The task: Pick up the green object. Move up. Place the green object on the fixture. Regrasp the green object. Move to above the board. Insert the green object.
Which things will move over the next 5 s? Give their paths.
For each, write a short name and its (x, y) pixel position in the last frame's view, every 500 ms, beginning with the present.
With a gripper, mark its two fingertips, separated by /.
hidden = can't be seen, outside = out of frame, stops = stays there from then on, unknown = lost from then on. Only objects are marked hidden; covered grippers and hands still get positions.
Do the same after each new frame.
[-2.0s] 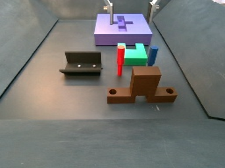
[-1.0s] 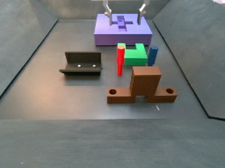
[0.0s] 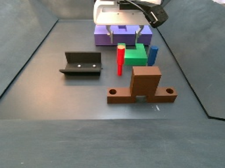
green U-shaped block: (132, 55) (132, 55) (132, 55) (132, 55) (132, 54) (132, 54) (132, 55) (130, 50) (123, 38) (113, 23) (103, 10)
gripper: (112, 42)/(134, 42) (109, 43)/(130, 44) (110, 46)/(130, 46) (110, 50)/(130, 49) (116, 50)/(125, 50) (116, 49)/(125, 49) (115, 50)/(124, 49) (115, 43)/(124, 43) (111, 35)/(121, 35) (96, 16)/(106, 17) (86, 4)/(97, 4)

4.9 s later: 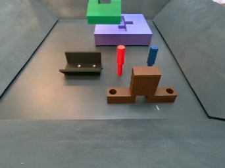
green U-shaped block: (104, 9) (98, 13) (90, 14) (79, 27) (78, 41) (76, 51) (77, 53) (79, 55) stops
gripper: (88, 3)/(99, 3) (81, 4)/(93, 4) (73, 5)/(84, 5) (63, 14)/(75, 16) (61, 28)/(73, 30) (60, 39)/(71, 40) (61, 40)/(73, 42) (63, 43)/(74, 44) (52, 34)/(78, 36) (43, 21)/(71, 24) (36, 18)/(64, 20)

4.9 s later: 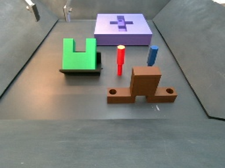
green U-shaped block: (79, 55) (79, 55) (79, 55) (79, 55) (79, 55) (79, 55) (79, 55) (78, 54) (77, 54) (77, 53) (72, 36)
gripper: (36, 18)/(65, 20) (34, 18)/(63, 20) (37, 16)/(67, 18) (43, 20)/(74, 21) (48, 33)/(76, 34) (51, 41)/(77, 41) (55, 50)/(80, 49) (61, 49)/(72, 48) (60, 48)/(71, 48) (60, 48)/(72, 48) (55, 31)/(67, 31)

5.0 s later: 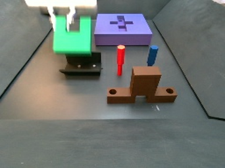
green U-shaped block: (72, 36) (62, 0) hidden hidden hidden hidden hidden hidden (123, 3) (123, 8) (121, 12)
gripper: (55, 31)/(67, 31) outside outside outside outside outside outside outside outside (110, 1)/(118, 1) (107, 4)/(115, 4)

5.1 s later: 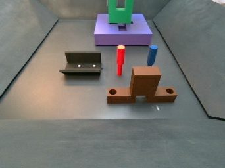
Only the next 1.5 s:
green U-shaped block: (121, 12) (123, 12) (123, 13) (122, 18)
gripper: (107, 4)/(115, 4) (109, 5)/(117, 5) (109, 6)/(118, 6) (109, 12)/(117, 12)

